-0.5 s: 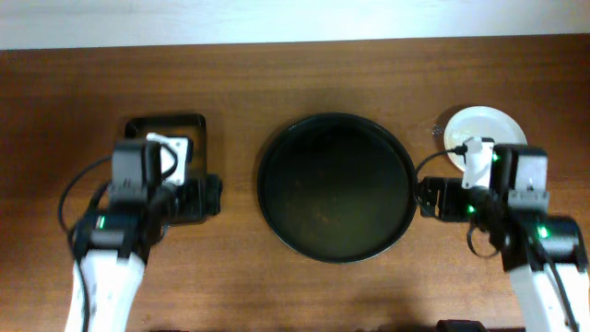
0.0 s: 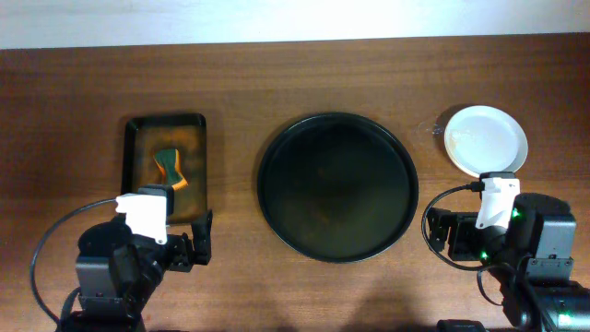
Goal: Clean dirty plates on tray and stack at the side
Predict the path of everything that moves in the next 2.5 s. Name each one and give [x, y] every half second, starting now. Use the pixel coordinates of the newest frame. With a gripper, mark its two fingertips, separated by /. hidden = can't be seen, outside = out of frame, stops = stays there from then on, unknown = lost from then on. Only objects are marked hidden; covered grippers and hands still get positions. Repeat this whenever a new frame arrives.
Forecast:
robot's right gripper: [429, 212]/[481, 211] [416, 198]/[468, 189] [408, 207]/[457, 198] stops

